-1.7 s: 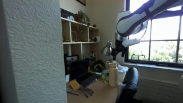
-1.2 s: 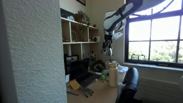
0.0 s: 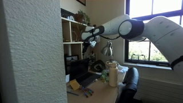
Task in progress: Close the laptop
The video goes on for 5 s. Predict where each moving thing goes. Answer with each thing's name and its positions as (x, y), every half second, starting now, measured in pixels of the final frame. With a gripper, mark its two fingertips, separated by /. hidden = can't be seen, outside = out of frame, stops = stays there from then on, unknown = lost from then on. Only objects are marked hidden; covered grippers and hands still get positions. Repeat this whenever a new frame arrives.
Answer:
gripper: (85, 51)/(83, 55) (81, 54)/(80, 58) (78, 57)/(79, 61) (78, 59)/(79, 62) (78, 60)/(78, 64) (78, 61)/(79, 65) (80, 63)/(81, 66) (77, 58)/(78, 61) (76, 57)/(76, 61) (76, 59)/(76, 63) (79, 62)/(79, 66)

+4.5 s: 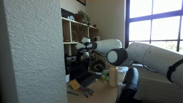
black laptop: (83, 73) (84, 73) (84, 74) (85, 74) (85, 75) (85, 75) (86, 76) (86, 77) (87, 78) (87, 79) (88, 80)
gripper: (76, 59)/(77, 63) (79, 62)/(79, 66) (80, 63)/(80, 67) (82, 65)/(82, 68) (83, 68)/(82, 70) (84, 68)/(83, 71) (84, 69)/(83, 71) (85, 70)/(84, 72) (87, 72)/(86, 73) (91, 78)/(90, 78) (89, 78)/(87, 78)

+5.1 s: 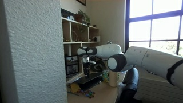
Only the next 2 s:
gripper: (89, 77)/(87, 78) (88, 79)/(86, 81) (87, 77)/(85, 79) (81, 66)/(79, 68) (79, 49)/(77, 52)

